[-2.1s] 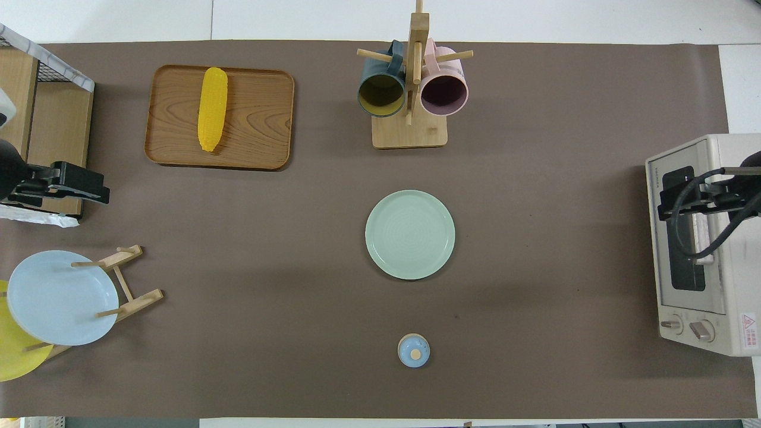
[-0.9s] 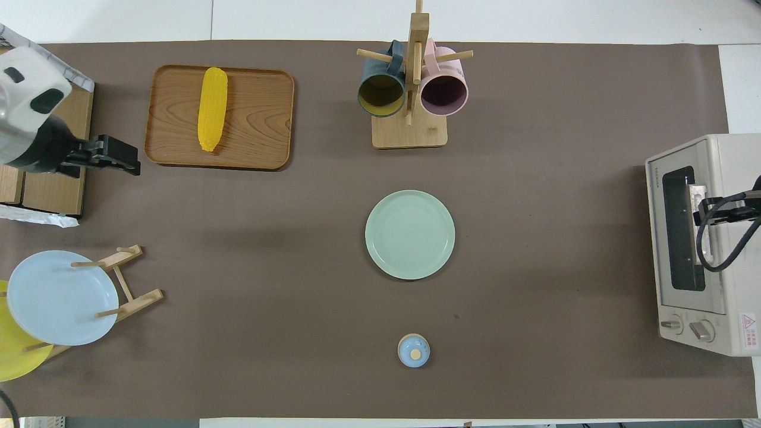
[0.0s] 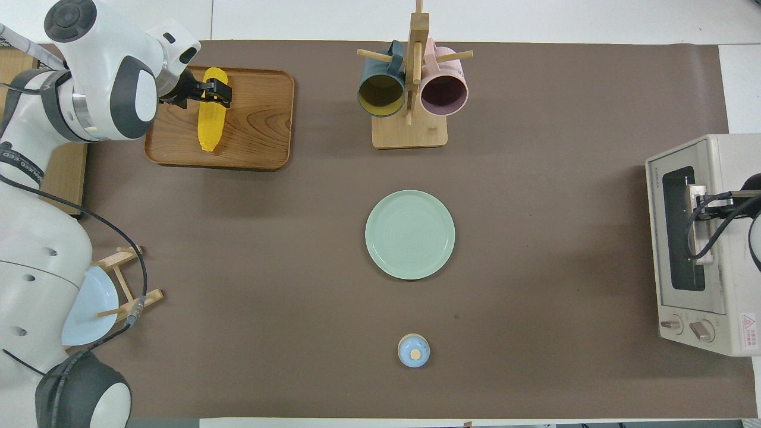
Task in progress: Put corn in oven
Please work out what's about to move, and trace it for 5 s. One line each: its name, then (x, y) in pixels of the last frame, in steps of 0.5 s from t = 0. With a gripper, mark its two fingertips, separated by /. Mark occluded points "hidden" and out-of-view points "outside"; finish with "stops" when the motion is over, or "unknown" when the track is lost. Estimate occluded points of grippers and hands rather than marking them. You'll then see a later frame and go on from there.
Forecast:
yellow corn cob: (213, 108) (213, 108) (213, 106) (272, 154) (359, 219) (404, 238) (405, 235) (405, 234) (405, 234) (408, 233) (418, 227)
toaster oven door with glass window: (685, 226) (685, 226) (680, 226) (659, 228) (635, 230) (626, 231) (619, 232) stops
robot's left gripper: (223, 101)/(184, 102) (227, 103)/(195, 102) (222, 99)/(198, 100) (310, 169)/(283, 173) (405, 225)/(379, 228) (411, 223)/(386, 226) (391, 205)/(347, 212) (264, 155)/(214, 164) (108, 175)/(49, 175) (61, 211)/outside (73, 207)/(11, 202)
robot's right gripper: (699, 214)/(699, 214) (703, 214)/(703, 214) (688, 214)/(688, 214) (624, 216)/(624, 216) (593, 215)/(593, 215) (583, 216)/(582, 216) (569, 219)/(568, 219) (525, 203)/(521, 203) (398, 208)/(379, 206) (376, 216)/(355, 213) (372, 219)/(365, 218)

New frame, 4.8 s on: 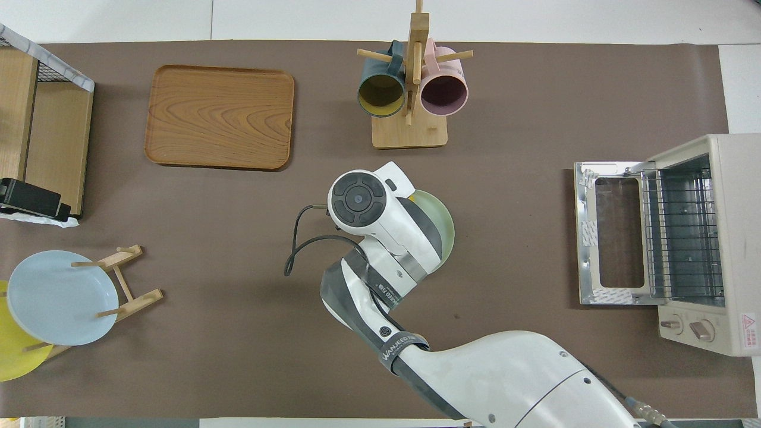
yellow corn cob: (410, 232) (433, 220) (520, 210) (631, 212) hidden hidden hidden hidden hidden (697, 235) (697, 235)
light green plate: (410, 234) (421, 219) (512, 200) (623, 205) hidden hidden hidden hidden (694, 225) stops
robot's left gripper: (67, 212)/(4, 207) (78, 202)/(17, 196) (85, 186)/(25, 180) (84, 187)/(24, 181) (83, 188)/(24, 182) (84, 185)/(24, 183) (83, 178)/(21, 175) (82, 177)/(21, 175) (80, 177)/(19, 174) (80, 177)/(18, 174) (76, 180)/(14, 178)
robot's right gripper: (377, 219)/(359, 217) (382, 216)/(380, 216) (442, 195)/(441, 196) (591, 193)/(589, 193) (613, 212)/(612, 212) (638, 225)/(636, 225) (644, 228)/(635, 228) (636, 218)/(619, 219) (582, 217)/(582, 217) (564, 232)/(563, 232) (567, 234)/(566, 234)

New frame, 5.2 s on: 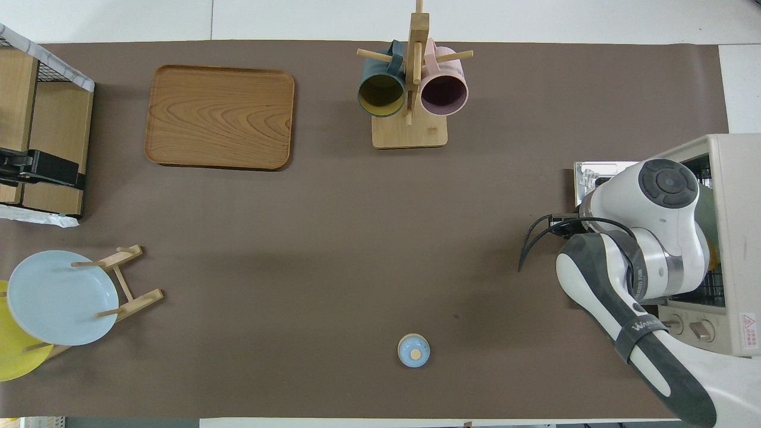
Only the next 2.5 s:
toaster oven door with glass window: (617, 233) (619, 232) (658, 227) (685, 226) stops
robot's right gripper: (568, 234)/(568, 234) (576, 233)/(576, 233) (639, 223)/(639, 223) (702, 221)/(701, 221) (714, 212)/(679, 213) (719, 203)/(658, 207)

